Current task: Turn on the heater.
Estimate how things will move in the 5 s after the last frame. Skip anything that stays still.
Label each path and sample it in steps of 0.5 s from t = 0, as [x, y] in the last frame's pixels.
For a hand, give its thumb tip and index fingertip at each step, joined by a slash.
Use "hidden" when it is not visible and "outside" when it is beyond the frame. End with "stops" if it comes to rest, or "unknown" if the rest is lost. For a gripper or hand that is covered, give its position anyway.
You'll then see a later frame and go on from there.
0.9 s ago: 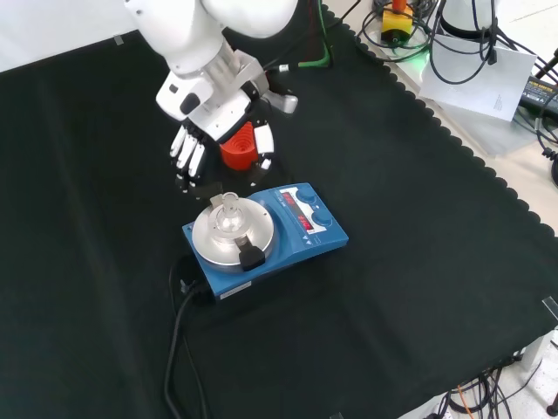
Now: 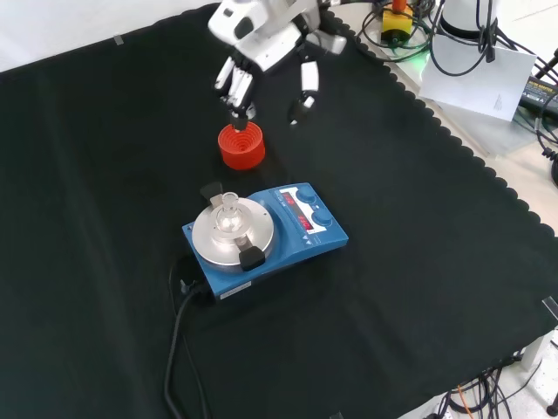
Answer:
white five-fingered robot hand: [293, 122]/[238, 128] [326, 106]/[268, 117] [336, 103]/[290, 128] [344, 108]/[299, 144] [353, 127]/[312, 171] [356, 136]/[317, 183] [358, 144]/[320, 193] [359, 153]/[322, 202] [357, 158]/[321, 208] [355, 160]/[321, 211] [354, 164]/[320, 214]

